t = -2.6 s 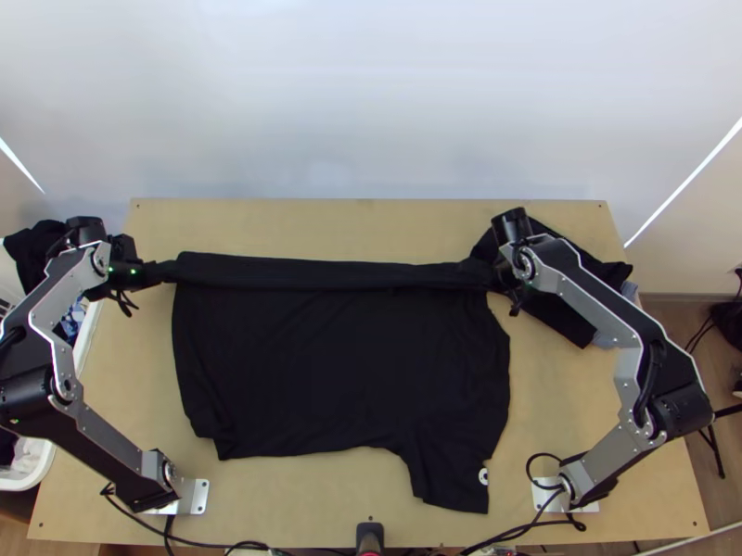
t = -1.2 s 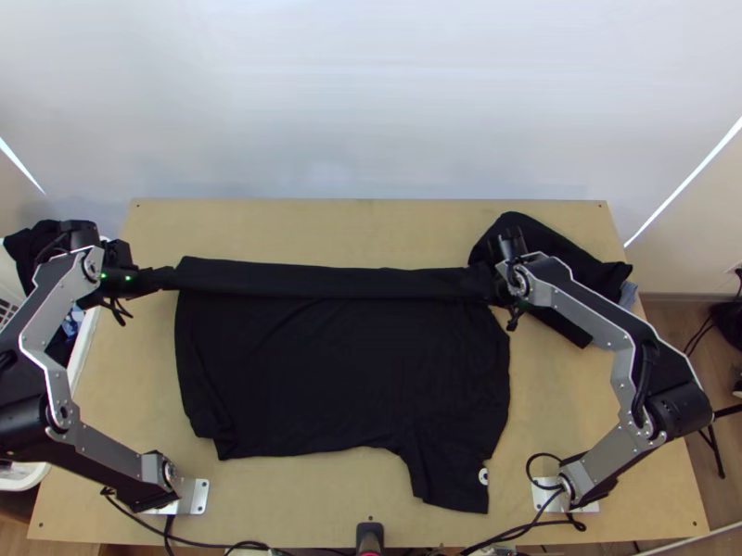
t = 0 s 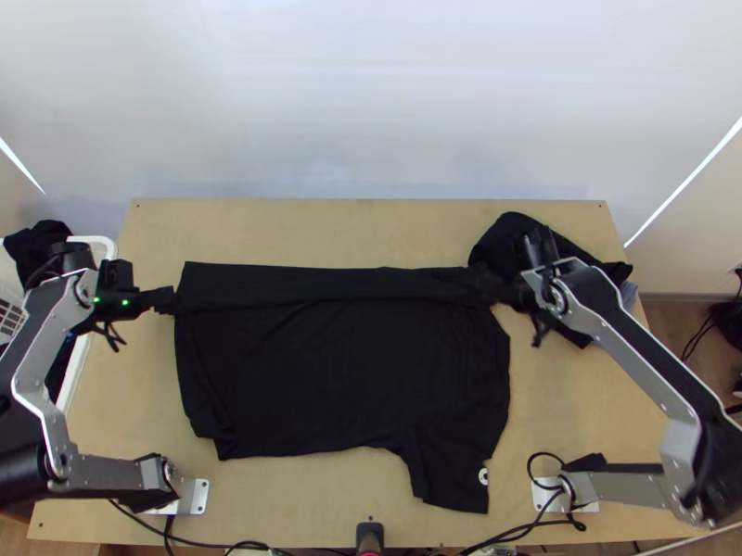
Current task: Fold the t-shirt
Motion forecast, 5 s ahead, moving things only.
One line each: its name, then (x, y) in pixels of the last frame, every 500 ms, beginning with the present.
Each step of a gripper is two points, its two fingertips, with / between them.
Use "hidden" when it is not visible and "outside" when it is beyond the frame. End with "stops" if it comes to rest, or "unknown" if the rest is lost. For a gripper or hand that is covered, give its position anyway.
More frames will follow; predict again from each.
robot's left gripper: (148, 308)/(182, 303) (146, 378)/(173, 401) (173, 416)/(187, 439) (189, 412)/(201, 424) (191, 419)/(203, 430) (192, 427)/(202, 437) (192, 428)/(203, 439) (196, 431)/(201, 436) (200, 428)/(200, 428) (195, 422)/(195, 422) (191, 415)/(191, 415)
robot's right gripper: (487, 296)/(526, 306) (499, 343)/(538, 353) (499, 352)/(526, 359) (496, 353)/(523, 359) (496, 351)/(523, 358) (497, 351)/(524, 357) (499, 349)/(525, 355) (499, 347)/(525, 353) (496, 367)/(527, 375) (501, 412)/(519, 420) (504, 421)/(512, 424)

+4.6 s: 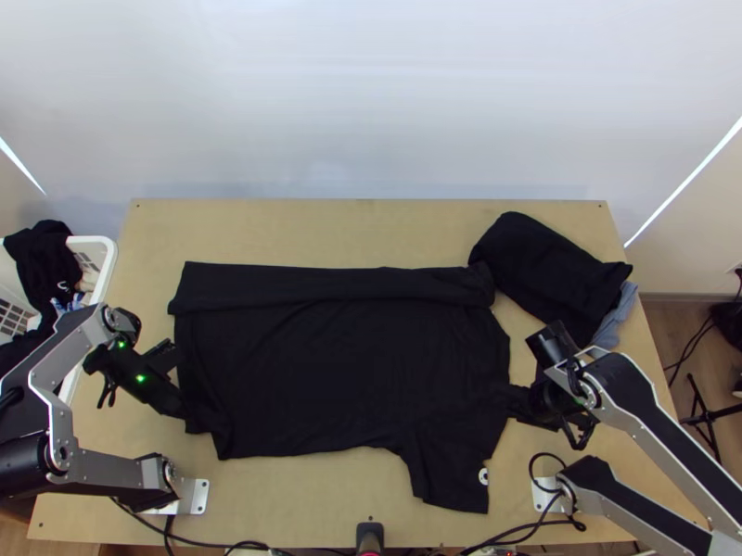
black t-shirt: (345, 366) (345, 366) (345, 366) (346, 366) (349, 363) (350, 354) (348, 343) stops
robot's left gripper: (193, 421)/(193, 421) (192, 414)/(192, 414) (192, 414)/(192, 414) (190, 411)/(190, 411) (179, 367)/(179, 367) (173, 355)/(173, 355) (162, 344)/(162, 344) (157, 343)/(157, 343) stops
robot's right gripper: (504, 416)/(516, 421) (502, 420)/(511, 423) (497, 419)/(510, 423) (499, 421)/(505, 422) (504, 407)/(504, 407) (515, 368)/(515, 368) (523, 357)/(523, 357) (508, 370)/(525, 374) (510, 395)/(526, 399) (509, 399)/(524, 402) (500, 411)/(515, 415)

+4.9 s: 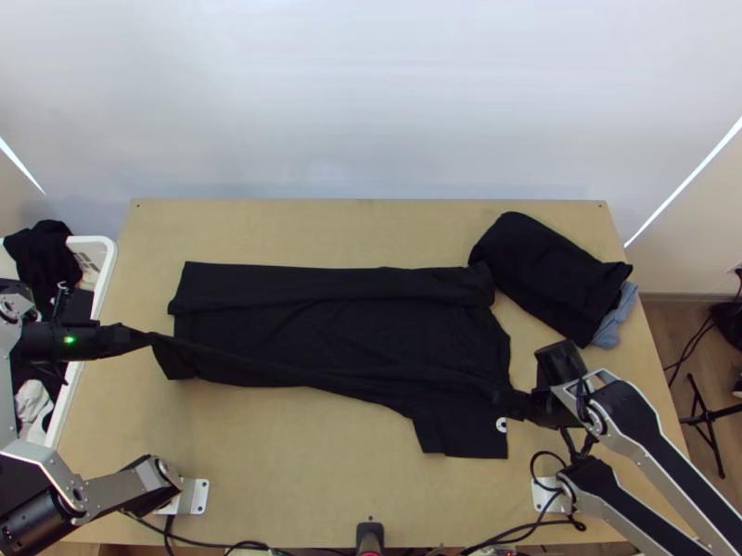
black t-shirt: (348, 339) (348, 339) (348, 339) (348, 339) (342, 333) (337, 326) (332, 320) stops
robot's left gripper: (156, 341)/(156, 341) (156, 341)/(156, 341) (155, 338)/(155, 338) (155, 339)/(155, 339) (156, 339)/(156, 339) (154, 336)/(154, 336) (136, 306)/(136, 306) (144, 308)/(144, 308) (140, 312)/(140, 312) stops
robot's right gripper: (502, 410)/(517, 414) (496, 412)/(509, 416) (495, 410)/(504, 413) (498, 410)/(506, 412) (501, 410)/(501, 410) (502, 391)/(502, 391) (503, 355)/(503, 355) (488, 356)/(488, 356) (482, 350)/(499, 356) (486, 356)/(498, 360) (482, 353)/(492, 356)

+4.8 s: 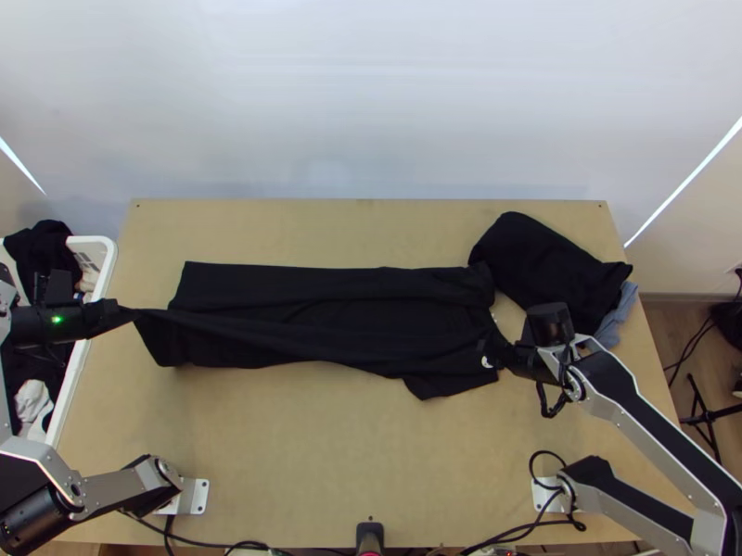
robot's left gripper: (140, 316)/(140, 316) (141, 317)/(141, 317) (142, 318)/(142, 318) (142, 318)/(142, 318) (123, 284)/(123, 284) (120, 280)/(120, 280) (123, 285)/(123, 285) (126, 288)/(126, 288) (123, 286)/(123, 286) (117, 287)/(117, 287) (131, 317)/(131, 317)
robot's right gripper: (483, 353)/(493, 356) (481, 354)/(490, 357) (477, 356)/(483, 357) (478, 355)/(479, 356) (483, 292)/(483, 292) (472, 327)/(488, 330) (468, 349)/(484, 351) (462, 352)/(477, 354) (465, 337)/(466, 337) (482, 309)/(482, 309) (506, 345)/(506, 345)

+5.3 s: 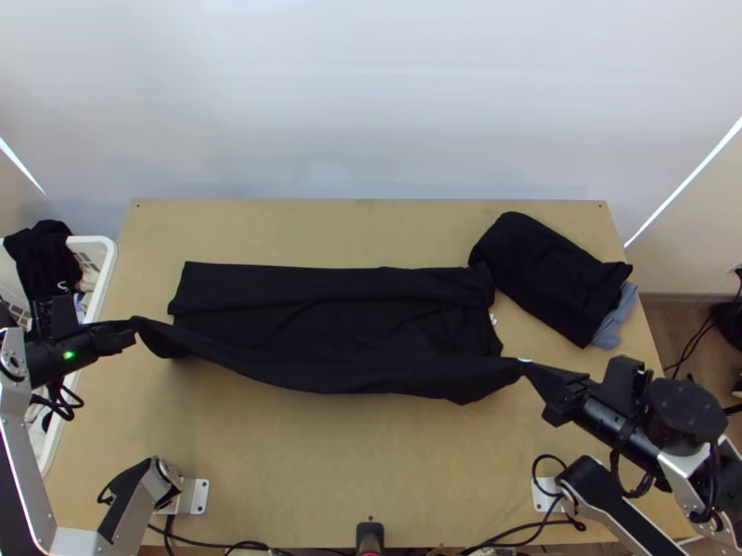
black t-shirt: (336, 329) (330, 319) (328, 314) (327, 311) (332, 310) (332, 310) (333, 309) (334, 309) (337, 309) (322, 309) (262, 308)
robot's left gripper: (142, 325)/(142, 325) (142, 308)/(142, 308) (135, 293)/(135, 293) (149, 277)/(149, 277) (167, 269)/(167, 269) (170, 269)/(170, 269) (140, 267)/(166, 254) (148, 302)/(170, 292) (184, 314)/(204, 310) (191, 303)/(192, 303) (111, 299)/(112, 299)
robot's right gripper: (519, 364)/(519, 364) (492, 330)/(492, 330) (474, 290)/(474, 290) (470, 260)/(470, 260) (467, 249)/(467, 249) (465, 249)/(465, 249) (464, 254)/(493, 262) (487, 259)/(519, 269) (498, 253)/(530, 264) (512, 248)/(544, 261) (514, 251)/(545, 265)

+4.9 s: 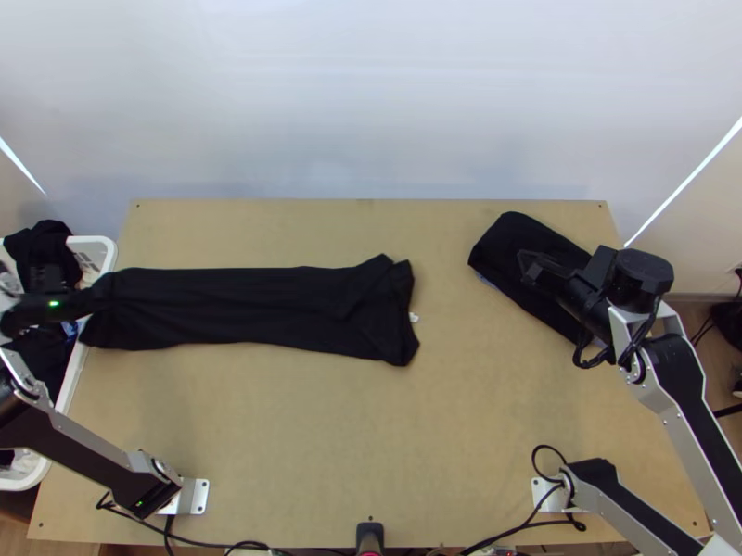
black t-shirt: (256, 308) (284, 306) (307, 305) (326, 305) (333, 305) (334, 307) (334, 305) (333, 302) (369, 271) (454, 214) (500, 195)
robot's left gripper: (113, 301)/(114, 301) (189, 272)/(190, 272) (291, 270)/(292, 270) (355, 270)/(360, 270) (369, 228)/(402, 232) (304, 211)/(336, 211) (286, 207)/(318, 205) (278, 204)/(310, 202) (262, 202)/(294, 198) stops
robot's right gripper: (516, 251)/(547, 265) (512, 251)/(542, 266) (512, 246)/(541, 263) (495, 251)/(523, 267) (454, 273)/(484, 290) (405, 283)/(436, 301) (387, 300)/(421, 313) (365, 297)/(393, 306) (389, 247)/(391, 248) (467, 174)/(469, 176) (534, 157)/(536, 159)

